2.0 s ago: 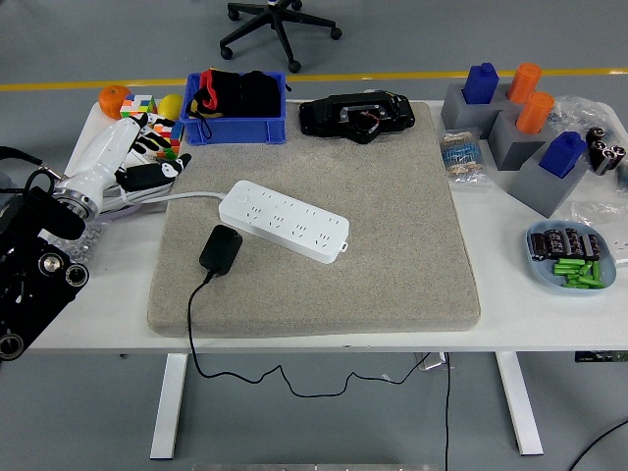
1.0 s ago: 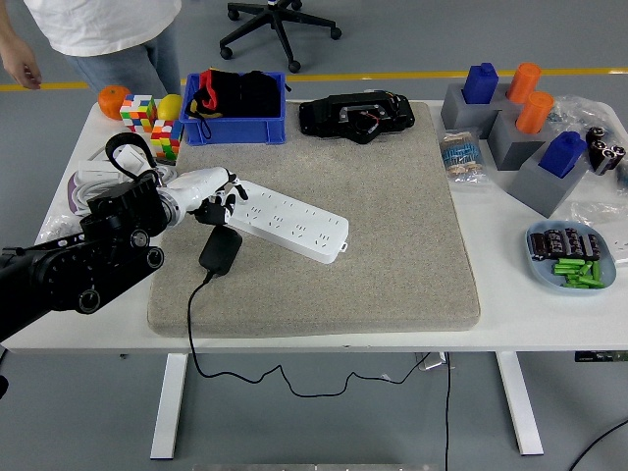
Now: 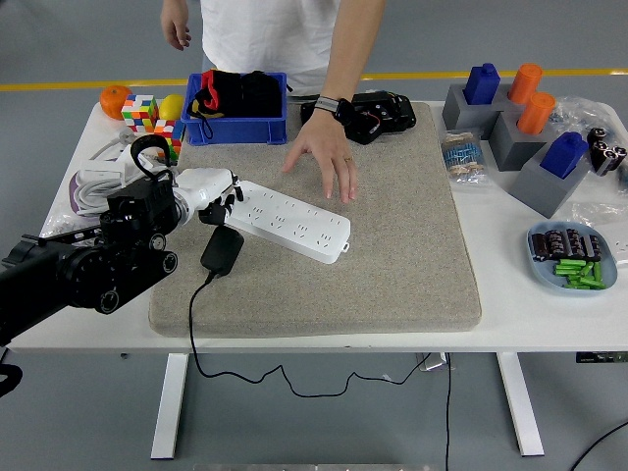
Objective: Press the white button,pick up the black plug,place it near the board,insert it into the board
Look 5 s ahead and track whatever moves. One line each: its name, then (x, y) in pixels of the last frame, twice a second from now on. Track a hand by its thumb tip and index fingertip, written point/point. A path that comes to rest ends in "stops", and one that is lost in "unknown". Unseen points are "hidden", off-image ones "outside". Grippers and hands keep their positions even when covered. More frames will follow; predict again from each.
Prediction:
black plug adapter: (221, 249) (221, 249) (221, 249) (221, 249) (221, 249) (221, 249) (221, 247) (226, 219) (249, 207) (246, 237) (251, 248)
white and black robot hand: (233, 197)/(241, 199) (233, 174)/(245, 175) (236, 170)/(249, 161) (249, 216)/(233, 183) (250, 251)/(221, 204) (236, 271)/(221, 219) (232, 271)/(224, 220) (237, 243)/(229, 193) (258, 229)/(254, 180) (261, 221)/(259, 198) (251, 206)/(255, 203)
human hand on the left: (186, 41)/(182, 49) (215, 28)/(209, 34) (221, 33)/(217, 40) (221, 35)/(218, 42) (222, 35)/(219, 42) (221, 37)/(218, 44) (221, 38)/(218, 45) stops
human hand on the right: (286, 170)/(328, 196) (277, 188)/(330, 215) (275, 192)/(344, 220) stops

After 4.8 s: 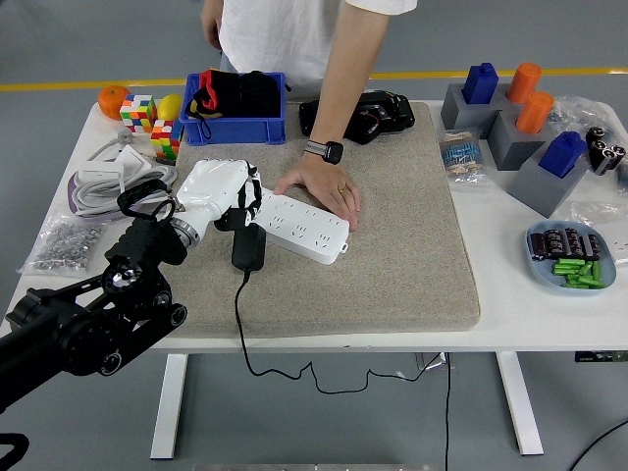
white and black robot hand: (255, 206)/(258, 203) (245, 207)/(249, 202) (265, 224)/(234, 152) (261, 253)/(240, 191) (264, 269)/(245, 214) (271, 266)/(246, 213) (265, 262)/(239, 222) (264, 259)/(239, 225) (263, 257)/(239, 228) (261, 259)/(239, 216) (263, 266)/(242, 211)
human hand on the right: (276, 192)/(348, 221) (276, 192)/(341, 218) (276, 192)/(337, 220) stops

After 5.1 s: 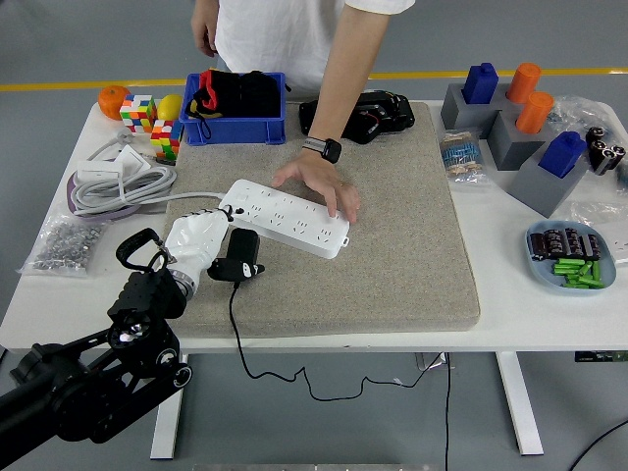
black plug adapter: (241, 253) (237, 251) (235, 250) (236, 231) (246, 216) (249, 219) (239, 220) stops
white and black robot hand: (264, 268)/(242, 211) (256, 270)/(232, 212) (254, 269)/(234, 219) (254, 252)/(237, 203) (262, 238)/(250, 188) (263, 242)/(256, 192) (251, 242)/(244, 192) (247, 243)/(241, 192) (250, 244)/(244, 193) (243, 248)/(240, 183) (263, 244)/(250, 168)
human hand on the left: (214, 48)/(210, 56) (205, 59)/(201, 67) (206, 60)/(202, 67) (208, 59)/(204, 67) stops
human hand on the right: (273, 185)/(333, 216) (312, 199)/(347, 213) (304, 191)/(346, 213) (276, 188)/(342, 215) (261, 189)/(342, 216) (259, 190)/(342, 217) (256, 190)/(341, 218) (256, 190)/(339, 219) (256, 190)/(339, 219) (256, 191)/(326, 222) (256, 191)/(326, 222)

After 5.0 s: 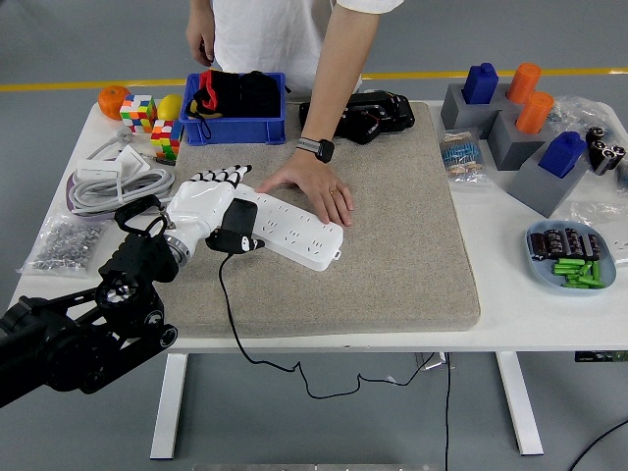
white and black robot hand: (263, 244)/(250, 168) (256, 274)/(237, 203) (261, 262)/(246, 206) (264, 251)/(250, 199) (263, 252)/(247, 200) (244, 199)/(229, 152) (193, 178)/(170, 141) (163, 173)/(136, 140) (156, 172)/(129, 142) (152, 169)/(124, 138) (151, 168)/(123, 136)
human hand on the left: (212, 58)/(208, 66) (212, 58)/(208, 66) (212, 58)/(208, 66) (212, 58)/(208, 66) (210, 56)/(206, 64) (188, 49)/(185, 56) outside outside outside outside outside
human hand on the right: (256, 191)/(326, 222) (256, 191)/(326, 222) (256, 191)/(327, 222) (256, 191)/(327, 222) (255, 191)/(325, 222) (238, 154)/(294, 182) (160, 6)/(165, 21) outside outside outside outside

